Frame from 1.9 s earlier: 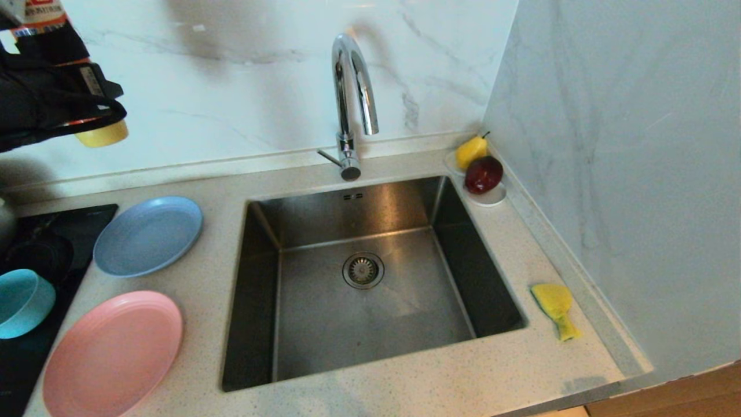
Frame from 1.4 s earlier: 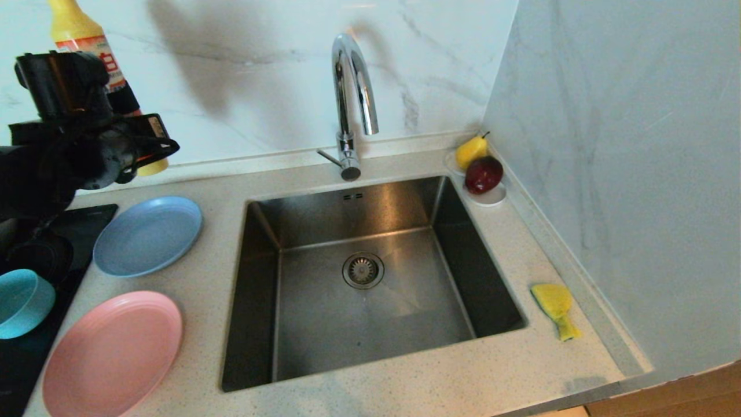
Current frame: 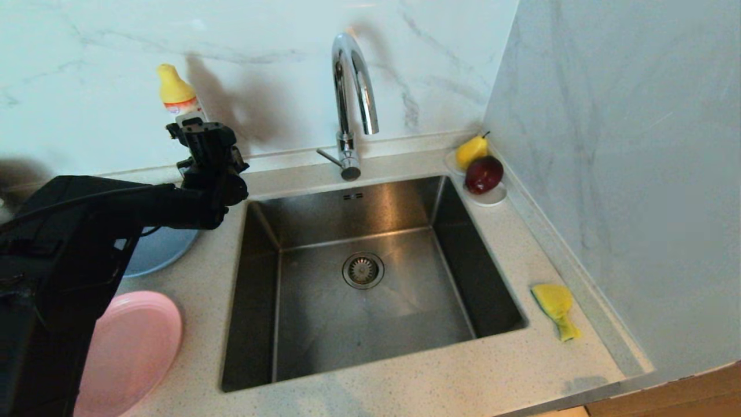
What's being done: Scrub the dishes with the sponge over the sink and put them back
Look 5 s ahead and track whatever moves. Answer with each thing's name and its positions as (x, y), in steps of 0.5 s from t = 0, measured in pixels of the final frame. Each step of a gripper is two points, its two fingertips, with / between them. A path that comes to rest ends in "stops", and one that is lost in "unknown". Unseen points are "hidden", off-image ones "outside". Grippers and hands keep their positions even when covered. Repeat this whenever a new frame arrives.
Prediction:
yellow dish soap bottle: (198, 129) (203, 134) (207, 139) (211, 144) (209, 144) stops
robot's left gripper: (193, 158)/(216, 152) (203, 168)/(225, 161) (203, 169)/(225, 163) (205, 173)/(227, 166) (205, 171)/(226, 164) (204, 172)/(225, 164) (205, 175)/(225, 167) (198, 176)/(228, 164) (175, 145)/(217, 127) (108, 65)/(163, 41) outside

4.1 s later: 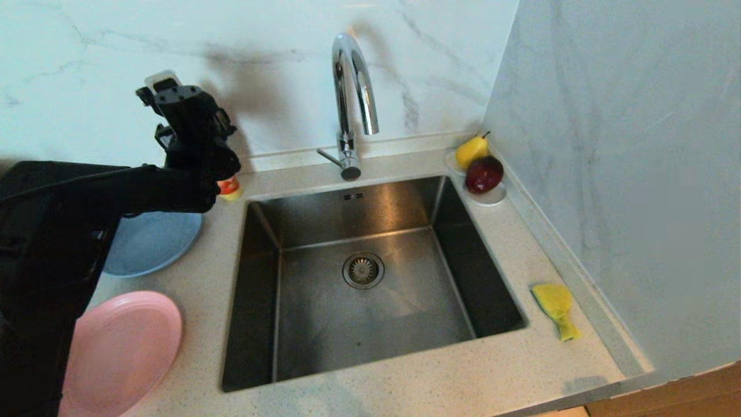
robot's left gripper: (163, 128)/(209, 109) (85, 37)/(132, 16) outside (68, 21)/(69, 20) (203, 88)/(204, 88) (265, 118)/(266, 117) (288, 131)/(288, 130) (311, 139)/(312, 139) (314, 149)/(315, 148) (316, 152)/(317, 151) (320, 159)/(320, 159)

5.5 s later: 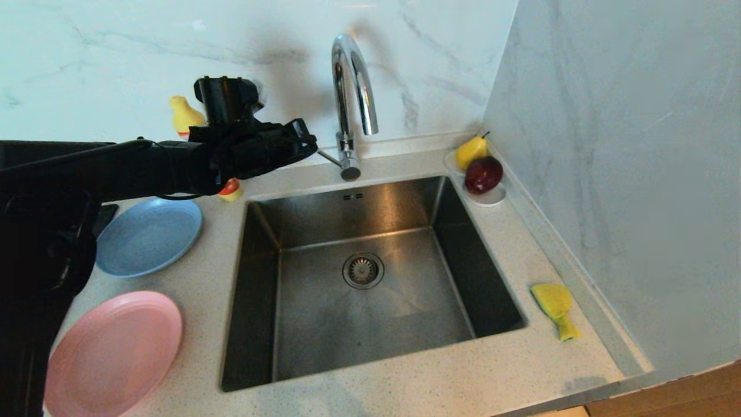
robot's left gripper: (310, 139)/(310, 139) (311, 140)/(311, 140) (314, 149)/(315, 149) (317, 151)/(318, 151) (313, 139)/(314, 139) (319, 144)/(319, 144) (325, 147)/(325, 147) (328, 153)/(328, 153) (322, 146)/(323, 146) (274, 102)/(275, 102) (137, 83)/(138, 82)

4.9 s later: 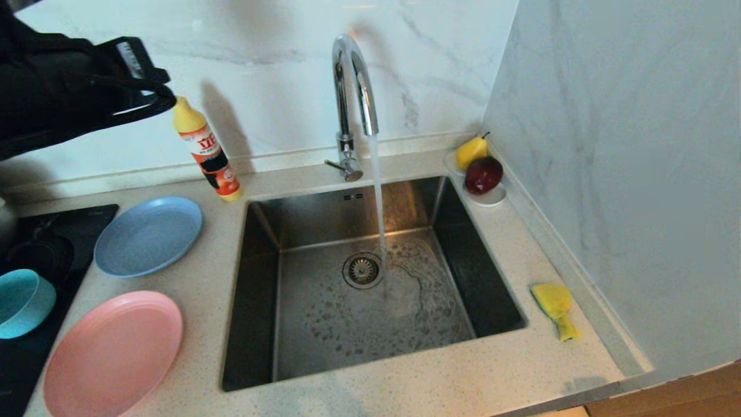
robot's left gripper: (162, 80)/(163, 79) outside outside outside outside stops

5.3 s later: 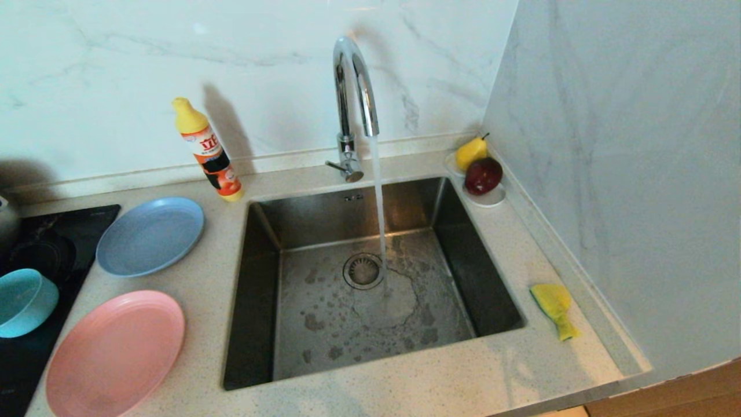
robot's right gripper: outside outside outside (719, 232)/(720, 232) (639, 228)/(640, 228) (597, 251)/(598, 250) (577, 276)/(578, 276) (569, 307)/(582, 302) (543, 333)/(590, 321) (541, 358)/(600, 345) (530, 348)/(590, 341)

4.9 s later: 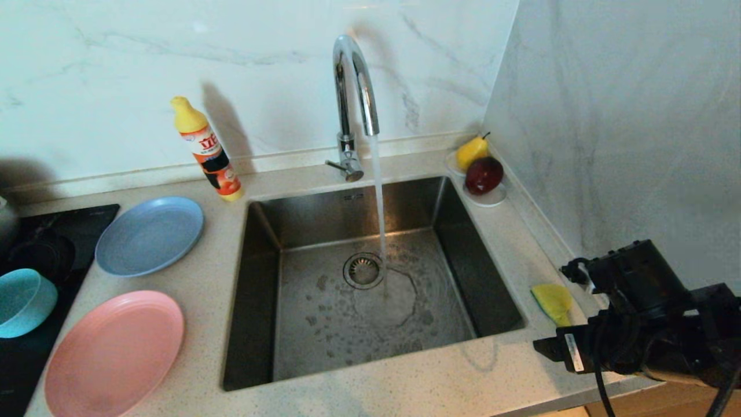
robot's right gripper: (532, 347)/(592, 339) (522, 337)/(582, 333) (517, 329)/(574, 327) (514, 317)/(570, 314) (518, 316)/(572, 314) (532, 316)/(558, 315) (544, 311)/(545, 311) (531, 305)/(548, 304) (524, 311)/(566, 309) (524, 315)/(576, 313) (528, 318)/(573, 317)

